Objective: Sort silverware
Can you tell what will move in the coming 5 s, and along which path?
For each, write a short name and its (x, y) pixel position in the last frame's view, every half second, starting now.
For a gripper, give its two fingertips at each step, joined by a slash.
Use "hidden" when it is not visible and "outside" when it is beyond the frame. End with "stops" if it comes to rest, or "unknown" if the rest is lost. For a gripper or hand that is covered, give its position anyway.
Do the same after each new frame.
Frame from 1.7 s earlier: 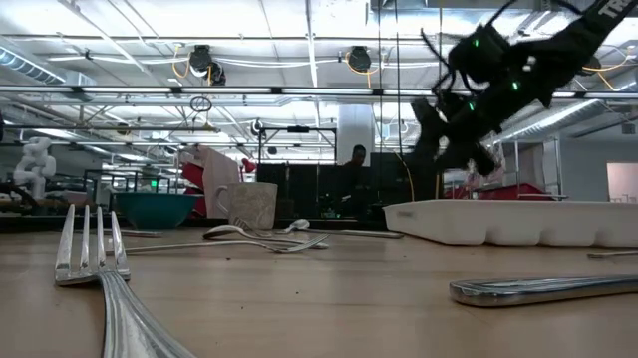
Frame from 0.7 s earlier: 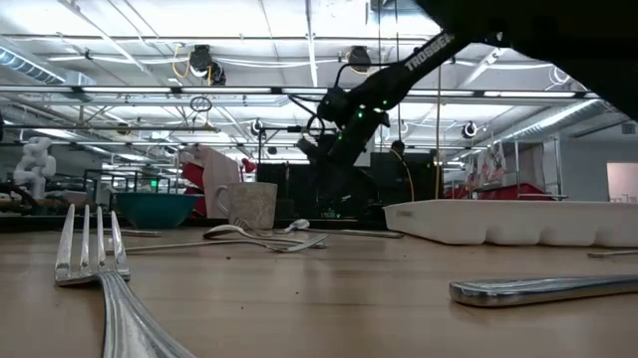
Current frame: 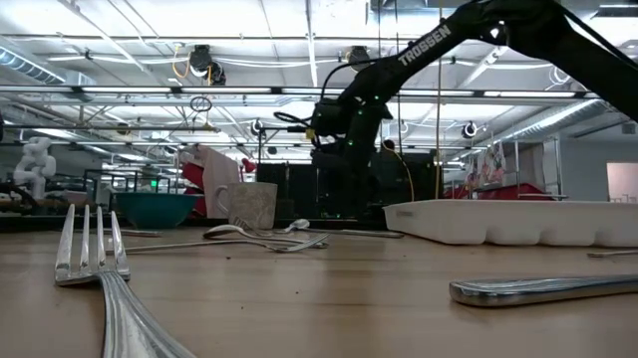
silver table knife: (353, 233) (354, 233) (355, 232) (358, 230) (356, 200) (384, 146) (459, 87) (492, 106) hidden hidden hidden
robot's right gripper: (331, 215)/(342, 218) (341, 221)/(350, 220) (356, 239)/(364, 236) (364, 241)/(364, 241) (343, 204)/(343, 204) (381, 132)/(381, 132) (464, 54)/(464, 54) (495, 104)/(495, 104) (507, 181)/(507, 181) (503, 206)/(503, 206) (518, 216)/(518, 216)

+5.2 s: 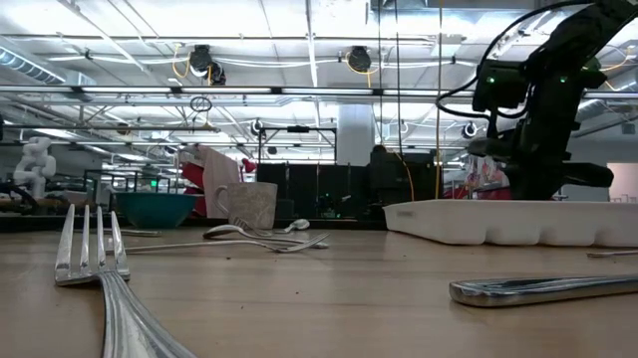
silver fork: (116, 290) (116, 290) (116, 290) (116, 290) (116, 290) (116, 290) (116, 290) (116, 290) (116, 290) (4, 296) (96, 297)
robot's right gripper: (519, 221)/(519, 221) (506, 223)/(522, 227) (458, 165)/(473, 173) outside/(397, 24) (287, 26)/(291, 56) (240, 20)/(253, 54) (182, 31)/(214, 75) (133, 167)/(180, 196) (123, 191)/(179, 220) outside/(101, 301) outside

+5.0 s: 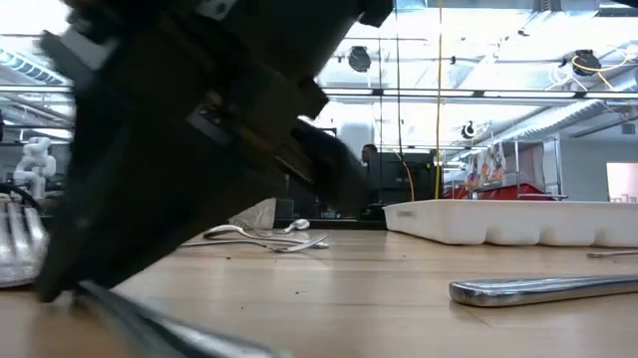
silver fork: (96, 297) (296, 163) (429, 104) (459, 157) (460, 188) (465, 184) (463, 188) hidden hidden hidden hidden
robot's right gripper: outside (282, 157)/(283, 157) (416, 103)/(416, 103) (462, 149)/(462, 149) (454, 199)/(454, 199) (456, 178)/(456, 178) (465, 195)/(465, 195) (469, 202)/(470, 202) (460, 196)/(472, 205) (424, 53)/(430, 68) (431, 28)/(437, 47)

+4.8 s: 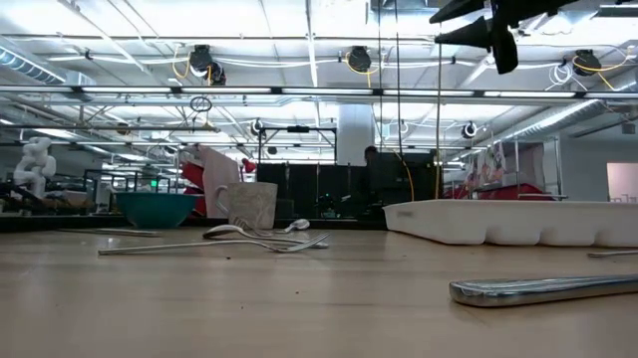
silver table knife: hidden hidden hidden hidden hidden hidden hidden (216, 90) (353, 119) (378, 119) (412, 102)
robot's left gripper: outside outside outside outside outside outside outside (259, 116)/(255, 116) (354, 121)/(352, 122) (383, 137)/(380, 139) (418, 102)/(415, 105)
robot's right gripper: (430, 23)/(434, 39) (431, 28)/(440, 55) (433, 35)/(443, 62) (434, 36)/(443, 63) (433, 33)/(442, 61) (433, 33)/(441, 60) (433, 29)/(440, 58) (433, 16)/(438, 47) (450, 7)/(454, 35) (451, 84)/(461, 107) (448, 101)/(455, 123)

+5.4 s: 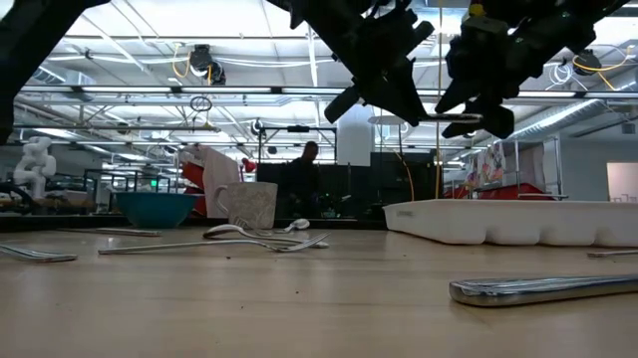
silver table knife: (426, 118) (429, 117) (431, 129) (446, 147) (475, 154) (520, 182) (552, 200) (558, 202) hidden hidden hidden
robot's left gripper: (422, 117)/(419, 120) (427, 112)/(425, 115) (426, 106)/(425, 107) (403, 73)/(404, 74) outside outside outside outside outside (234, 26)/(232, 23) (126, 162)/(123, 162)
robot's right gripper: (437, 112)/(444, 135) (432, 123)/(437, 140) (433, 129)/(433, 129) (438, 149)/(438, 149) (473, 151)/(473, 151) (511, 184)/(511, 184) (539, 208)/(539, 208) (541, 207)/(547, 212) (486, 135)/(493, 151) (491, 33)/(491, 49) (489, 45)/(488, 61)

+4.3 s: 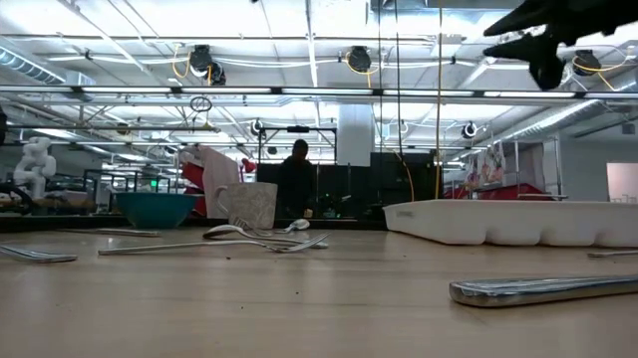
silver table knife: (111, 232) (111, 232) (111, 232) (111, 232) (111, 232) (111, 232) (163, 232) (199, 233) (235, 234) (271, 235) (274, 236)
robot's left gripper: outside (157, 119)/(156, 118) (120, 178)/(111, 175) (122, 199)/(138, 202) (113, 209)/(134, 212) (92, 220)/(115, 223) (155, 238)/(175, 236) (249, 233)/(266, 222) (277, 139)/(291, 124) (166, 110)/(181, 101) (140, 111)/(152, 104)
robot's right gripper: (481, 37)/(481, 54) (492, 42)/(491, 56) (482, 47)/(482, 70) (477, 50)/(479, 75) (477, 49)/(479, 74) (478, 48)/(479, 73) (478, 47)/(479, 73) (436, 96)/(441, 115) (358, 144)/(363, 155) (275, 180)/(285, 184) (263, 252)/(282, 251)

